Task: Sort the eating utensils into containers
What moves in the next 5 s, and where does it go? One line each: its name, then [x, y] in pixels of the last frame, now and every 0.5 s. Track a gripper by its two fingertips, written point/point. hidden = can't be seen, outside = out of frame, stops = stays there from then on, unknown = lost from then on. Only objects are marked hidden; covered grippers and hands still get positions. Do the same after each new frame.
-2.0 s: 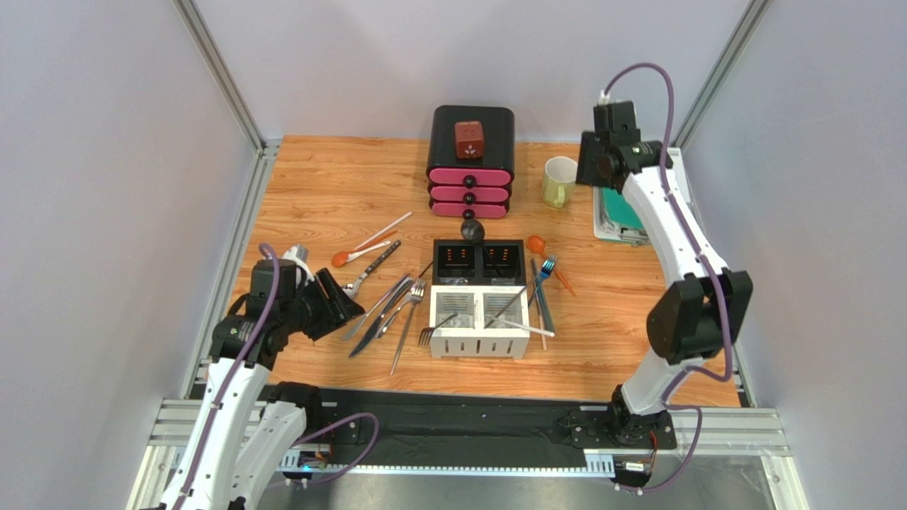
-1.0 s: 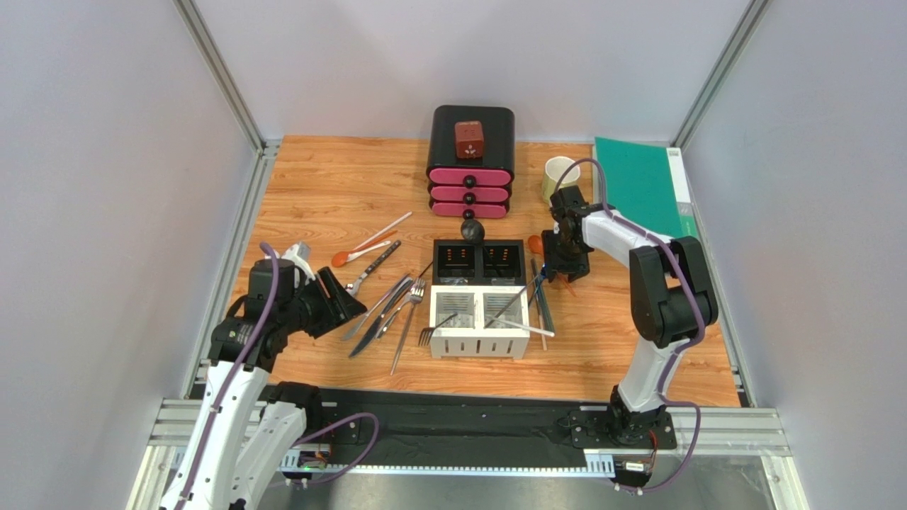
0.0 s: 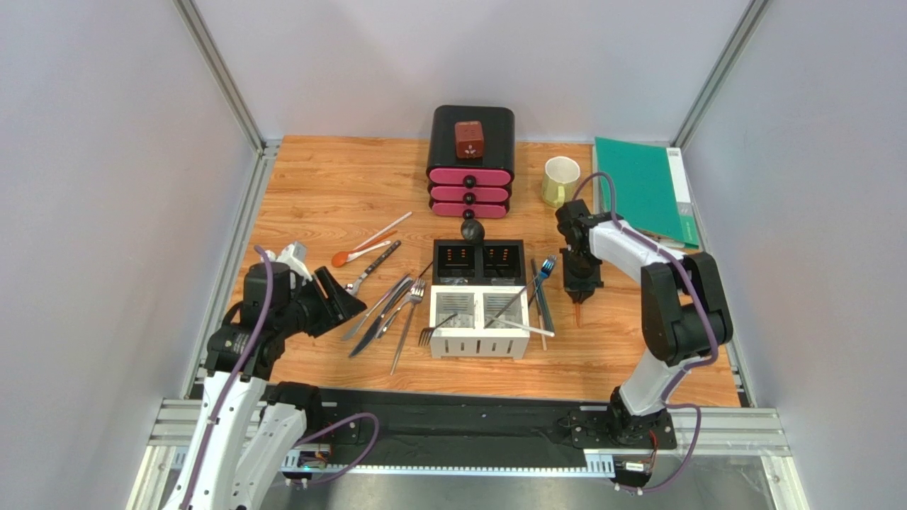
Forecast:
orange plastic spoon: [574, 289] [574, 297] [571, 299] [566, 282] [535, 236] [505, 240] [496, 243] stops
robot's left gripper: [348, 314]/[365, 305] [346, 317]/[362, 309] [344, 323]/[360, 314] [345, 317]/[361, 309] [340, 323]/[357, 316] [332, 333]/[350, 326] [331, 337]/[349, 330] [331, 341]/[349, 334] [330, 341]/[349, 335] [333, 344]/[352, 340] [332, 346]/[352, 342]
robot's right gripper: [578, 301]/[579, 301] [572, 298]/[586, 298] [573, 297]/[573, 297] [581, 287]/[581, 287] [530, 208]/[530, 207] [502, 213]/[503, 213] [494, 238]/[494, 238] [497, 245]/[497, 245] [497, 242]/[497, 242] [498, 245]/[498, 245] [495, 250]/[499, 249]

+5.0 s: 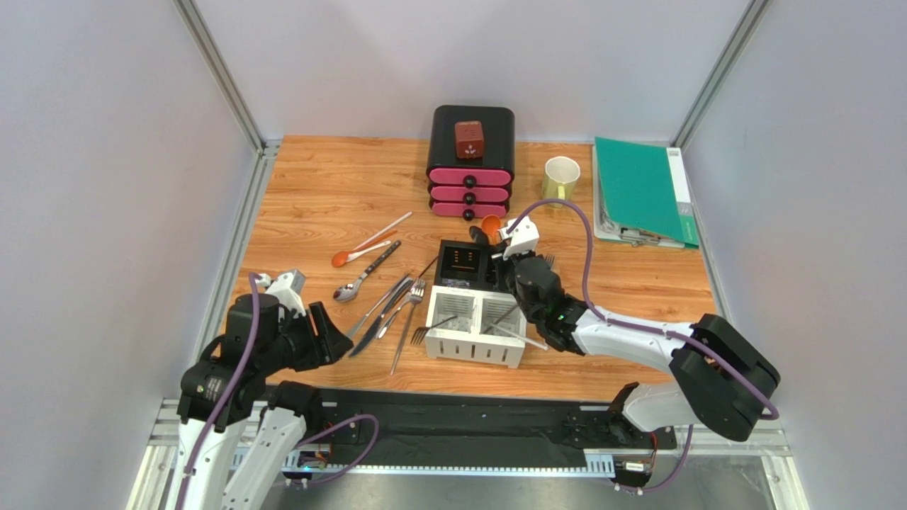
shiny blue fork: [539, 283] hidden [539, 283] [539, 283] [539, 283] [539, 283] [539, 283] [539, 289] [541, 286] [554, 281] [545, 265]
robot's left gripper: [332, 346]/[352, 342] [332, 345]/[351, 341] [333, 337]/[352, 332] [346, 303]/[365, 295] [355, 273]/[373, 263] [355, 272]/[374, 262] [351, 276]/[369, 267] [350, 278]/[368, 268] [351, 278]/[370, 268] [350, 284]/[369, 275] [352, 287]/[371, 279]
robot's right gripper: [495, 250]/[499, 249] [494, 262]/[511, 257] [548, 213]/[572, 215] [577, 260]/[601, 264] [544, 292]/[566, 295] [537, 299]/[558, 302] [533, 280]/[543, 282] [540, 279]/[540, 280] [542, 273]/[542, 273] [560, 255]/[560, 255] [550, 248]/[550, 248]

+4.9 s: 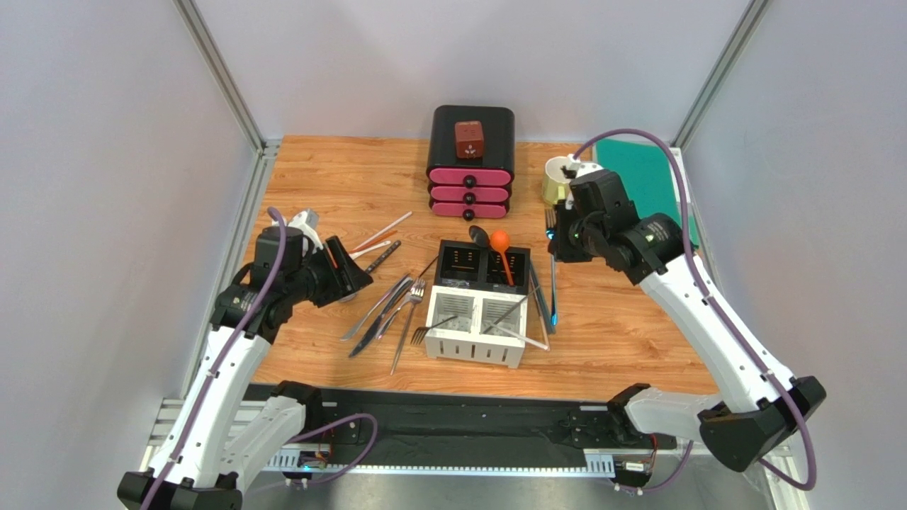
shiny blue fork: [551, 265] [485, 265] [451, 276] [438, 289] stops
robot's left gripper: [352, 287]/[371, 278] [342, 296]/[361, 288] [338, 307]/[358, 299] [337, 310]/[356, 303] [335, 315]/[355, 308] [333, 315]/[353, 308] [340, 311]/[360, 304] [344, 295]/[364, 287] [346, 295]/[365, 286] [348, 291]/[367, 282] [346, 284]/[366, 274]
robot's right gripper: [554, 248]/[554, 248] [482, 243]/[482, 243] [436, 252]/[436, 252] [434, 293]/[434, 293] [439, 303]/[441, 301] [440, 309]/[453, 298] [558, 248]/[580, 250] [547, 283]/[571, 285] [533, 295]/[555, 297] [543, 294]/[552, 294] [550, 294]/[550, 294]

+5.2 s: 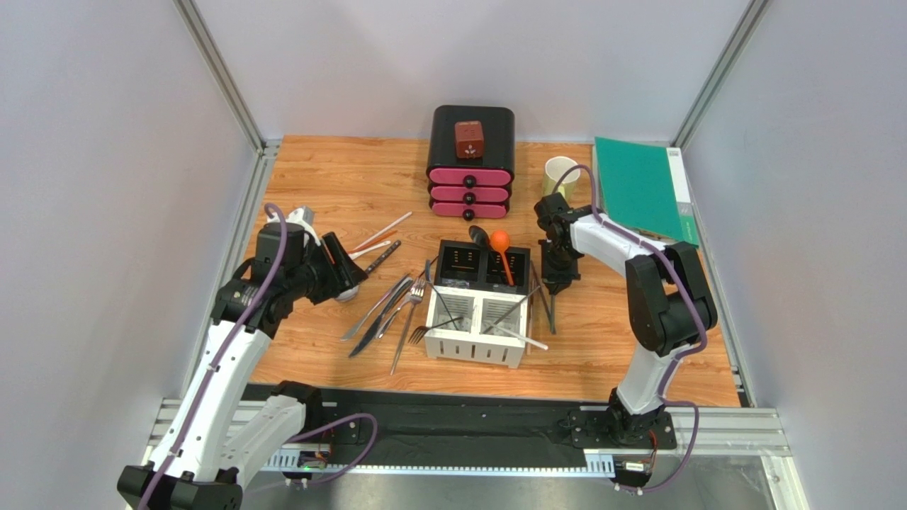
teal plastic knife: [553, 300] [558, 302] [563, 291] [566, 266] [534, 259] [510, 281] [503, 297] hidden hidden [506, 307] [506, 307]
robot's left gripper: [346, 284]/[366, 274] [345, 283]/[365, 274] [345, 285]/[364, 275] [342, 288]/[362, 280] [341, 299]/[360, 292] [337, 316]/[356, 309] [338, 318]/[358, 312] [336, 317]/[356, 312] [336, 316]/[356, 311] [336, 317]/[356, 312] [335, 311]/[356, 305]
robot's right gripper: [554, 292]/[554, 292] [559, 298]/[559, 298] [564, 286]/[564, 286] [575, 251]/[575, 251] [516, 265]/[516, 265] [509, 275]/[509, 275] [506, 297]/[506, 297] [512, 299]/[516, 300] [512, 304]/[520, 304] [602, 256]/[619, 264] [561, 285]/[582, 291]

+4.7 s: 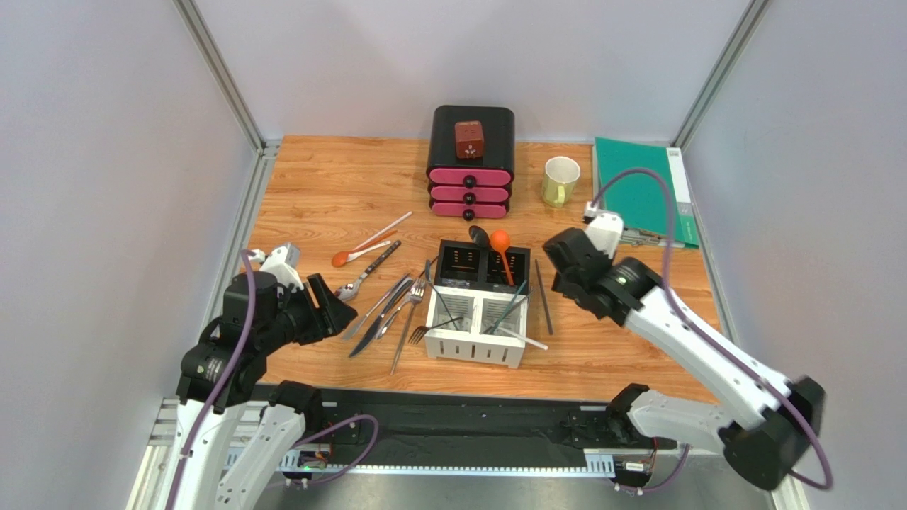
dark gray chopstick: [544, 297] [544, 297] [544, 297] [547, 297] [561, 312] [550, 250] [509, 292] [501, 295] [498, 299] hidden hidden
robot's left gripper: [335, 316]/[356, 311] [336, 304]/[357, 297] [336, 295]/[357, 287] [337, 292]/[358, 283] [341, 292]/[362, 283] [335, 307]/[356, 299] [329, 325]/[349, 318] [332, 330]/[353, 323] stops
robot's right gripper: [567, 278]/[586, 283] [549, 284]/[570, 289] [534, 288]/[554, 292] [549, 289]/[550, 289] [563, 304]/[563, 304] [558, 236]/[558, 236] [508, 282]/[508, 282] [504, 281]/[504, 281] [501, 270]/[501, 270] [517, 294]/[517, 294] [503, 302]/[503, 302]

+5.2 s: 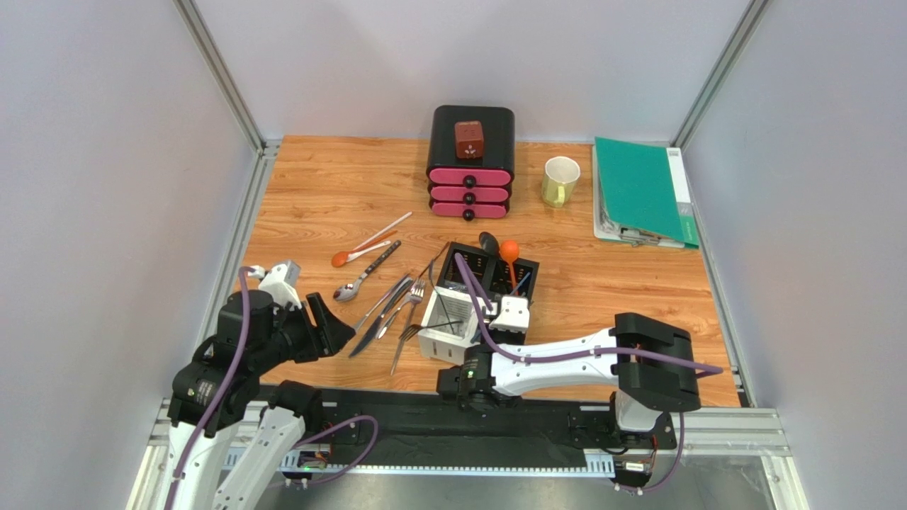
orange plastic spoon: [510, 266] [510, 266] [510, 266] [510, 266] [510, 266] [510, 266] [510, 266] [510, 266] [510, 266] [500, 260] [485, 251]
black spoon: [489, 256] [489, 256] [489, 256] [489, 256] [489, 256] [489, 256] [489, 256] [489, 256] [488, 256] [478, 253] [463, 249]
white chopstick: hidden hidden [512, 351] [512, 351] [512, 351] [512, 351] [512, 351] [512, 351] [512, 351] [516, 345] [520, 330]
robot's left gripper: [333, 333]/[354, 329] [335, 327]/[356, 322] [339, 311]/[361, 306] [338, 298]/[359, 291] [355, 294]/[377, 286] [371, 299]/[392, 293] [380, 307]/[398, 301] [376, 307]/[395, 301] stops
robot's right gripper: [505, 303]/[505, 303] [504, 276]/[504, 276] [504, 235]/[504, 235] [553, 158]/[554, 158] [578, 210]/[598, 215] [571, 292]/[574, 293] [548, 274]/[548, 274] [540, 255]/[540, 255] [536, 283]/[536, 283] [525, 274]/[525, 274] [511, 243]/[511, 244]

